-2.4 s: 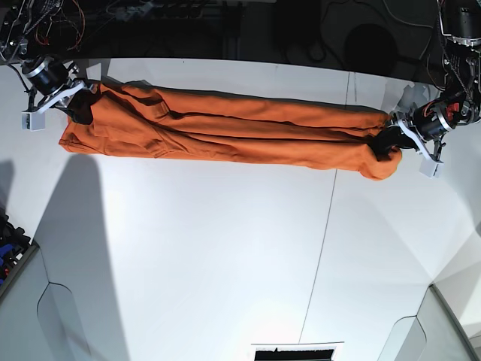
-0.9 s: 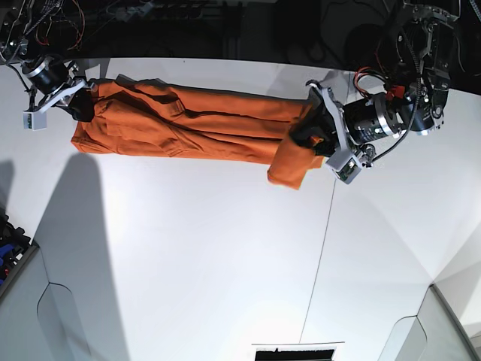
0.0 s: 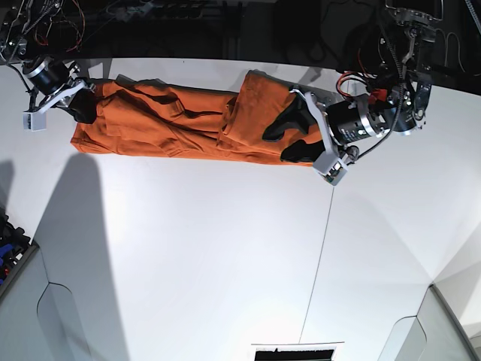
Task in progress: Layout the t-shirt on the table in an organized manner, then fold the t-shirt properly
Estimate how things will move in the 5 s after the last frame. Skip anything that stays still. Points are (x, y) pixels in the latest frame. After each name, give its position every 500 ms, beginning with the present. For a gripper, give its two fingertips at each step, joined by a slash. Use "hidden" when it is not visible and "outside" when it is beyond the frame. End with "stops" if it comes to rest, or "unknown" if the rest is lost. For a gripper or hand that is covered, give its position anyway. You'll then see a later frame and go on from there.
orange t-shirt: (201, 124) (201, 124) (208, 125) (203, 125) (187, 126) (187, 132) (208, 136) (216, 137) (216, 137) (216, 136) (216, 141)
robot's left gripper: (279, 158)/(260, 137) (304, 151)/(285, 131) (315, 150)/(297, 129) (366, 177)/(346, 161) (380, 143)/(361, 132) (315, 129)/(297, 112) (292, 117)/(275, 99) (291, 119)/(275, 100) (343, 136)/(337, 130) (305, 125)/(301, 120) (255, 99)/(252, 94)
robot's right gripper: (87, 127)/(87, 127) (70, 147)/(49, 144) (103, 130)/(83, 127) (107, 127)/(104, 127) (76, 133)/(73, 133) (77, 155)/(75, 155) (138, 172)/(135, 172) (263, 139)/(236, 157) (159, 213)/(158, 213) (178, 219)/(178, 219) (187, 199)/(187, 199)

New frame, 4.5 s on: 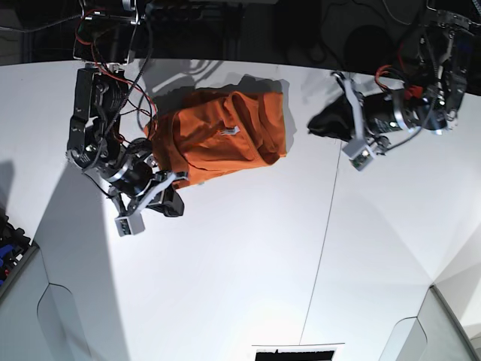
orange t-shirt: (216, 136) (216, 141) (219, 154) (229, 160) (233, 157) (236, 154) stops
robot's left gripper: (305, 125)/(301, 120) (255, 99)/(252, 94) (275, 182)/(272, 178) (269, 200)/(265, 197) (311, 232)/(307, 229) (229, 184)/(227, 179) (228, 182)/(225, 179) (238, 194)/(235, 189) (304, 75)/(301, 70) outside outside
robot's right gripper: (178, 219)/(178, 219) (187, 199)/(187, 199) (181, 196)/(181, 196) (200, 158)/(199, 159) (194, 162)/(194, 162) (146, 154)/(145, 154) (128, 142)/(128, 142) (119, 137)/(118, 137) (117, 58)/(116, 58) (125, 24)/(125, 24) outside

